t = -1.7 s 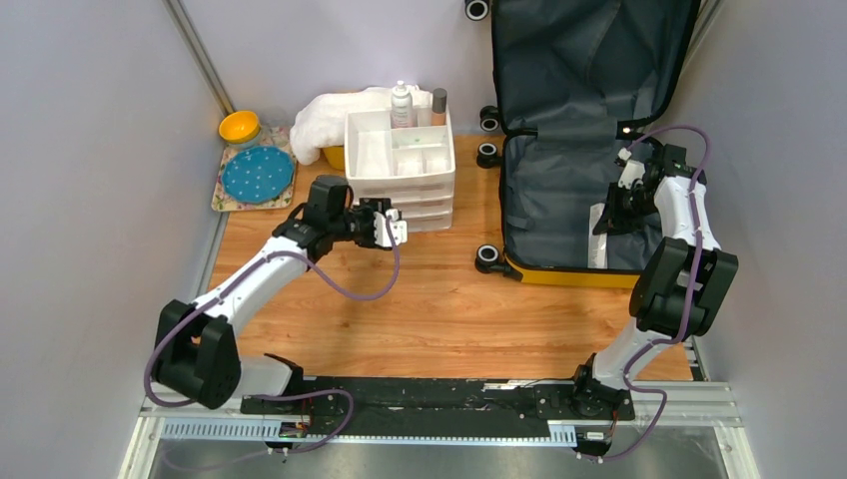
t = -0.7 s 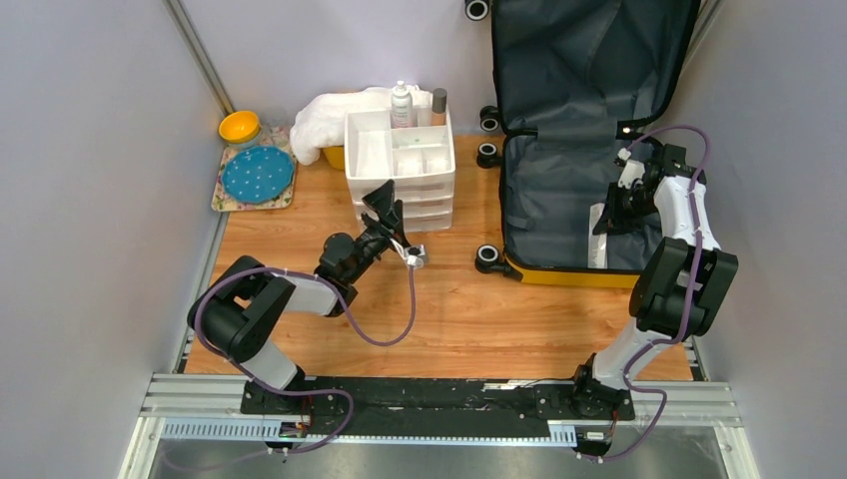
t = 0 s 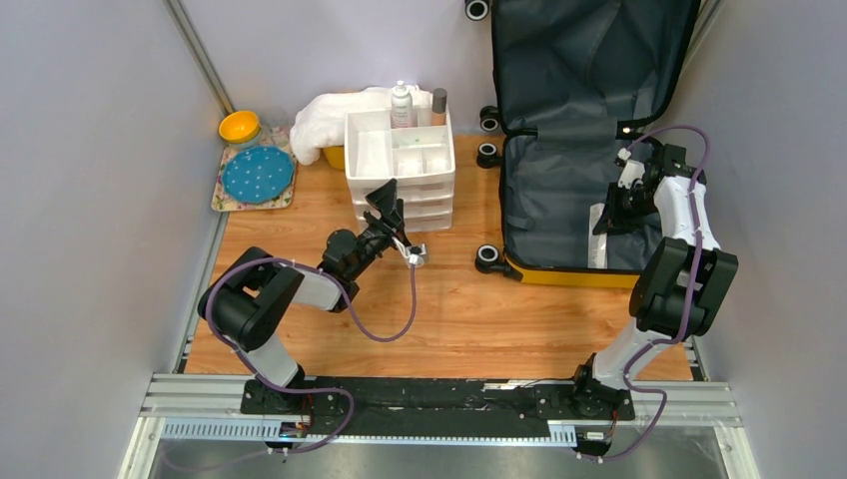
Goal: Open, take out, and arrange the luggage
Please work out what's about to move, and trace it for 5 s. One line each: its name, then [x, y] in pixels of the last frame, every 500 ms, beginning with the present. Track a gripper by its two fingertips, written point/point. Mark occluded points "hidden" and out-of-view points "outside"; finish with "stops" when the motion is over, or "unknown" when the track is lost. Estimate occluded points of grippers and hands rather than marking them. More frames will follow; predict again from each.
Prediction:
slim white box: [597, 236] [597, 236] [597, 236] [597, 236] [597, 236] [594, 224] [544, 199] [459, 168] [415, 195] [402, 200] [401, 197]
robot's left gripper: [397, 181]/[403, 199] [402, 173]/[406, 191] [408, 169]/[410, 186] [415, 182]/[414, 197] [420, 201]/[418, 214] [410, 232]/[411, 249] [407, 216]/[421, 251] [321, 207]/[349, 207] [304, 213]/[332, 208] [299, 220]/[327, 214] [332, 225]/[345, 226]
robot's right gripper: [597, 233]/[598, 233] [597, 233]/[598, 233] [597, 233]/[598, 233] [596, 233]/[598, 234] [596, 234]/[597, 234] [592, 228]/[593, 228] [560, 171]/[561, 170] [446, 156]/[447, 154] [406, 184]/[406, 182] [400, 198]/[400, 171] [401, 179]/[410, 150]

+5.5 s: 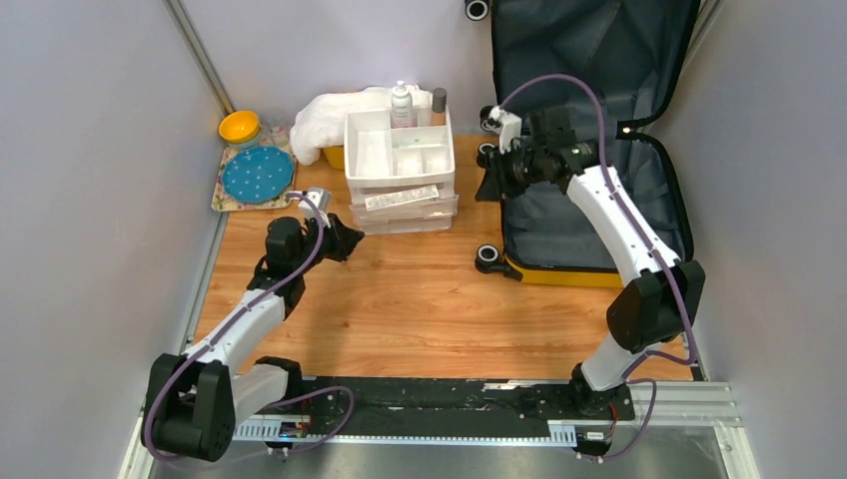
white plastic drawer organizer: [401, 171] [400, 170] [398, 169] [398, 169] [398, 169] [398, 169] [398, 170] [387, 177] [333, 205] [281, 213] [258, 216]
clear bottle with white cap: [401, 105] [400, 105] [398, 105] [398, 105] [398, 105] [398, 105] [399, 105] [391, 111] [328, 141] [269, 151] [243, 153]
peach bottle with grey cap: [438, 107] [438, 107] [437, 107] [437, 107] [437, 107] [437, 107] [437, 108] [427, 116] [364, 145] [295, 155] [268, 157]
robot's left gripper: [361, 232]/[362, 233] [366, 215]/[367, 215] [366, 202]/[370, 203] [362, 193]/[373, 195] [370, 142]/[388, 145] [372, 148]/[389, 150] [384, 159]/[395, 160] [381, 161]/[381, 161] [310, 190]/[310, 190] [250, 212]/[250, 212] [231, 209]/[231, 209]
robot's right gripper: [477, 197]/[481, 195] [455, 205]/[456, 205] [450, 193]/[451, 194] [452, 188]/[455, 189] [498, 163]/[503, 163] [510, 173]/[516, 173] [514, 180]/[520, 180] stops

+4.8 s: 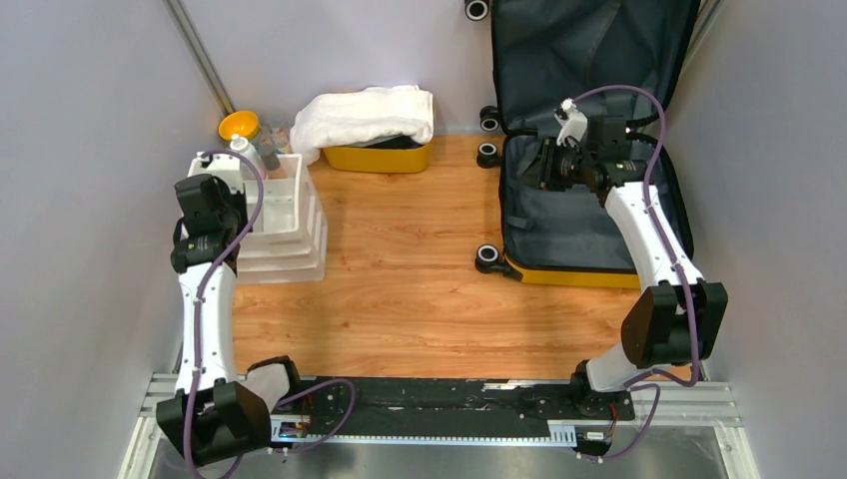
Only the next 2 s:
robot's left gripper: [235, 213]/[235, 213] [213, 204]/[233, 206] [199, 190]/[238, 194] [224, 132]/[261, 133] [363, 135]/[389, 147]
robot's right gripper: [519, 180]/[525, 180] [518, 179]/[525, 180] [522, 177]/[531, 177] [547, 154]/[577, 157] [571, 152]/[604, 156]

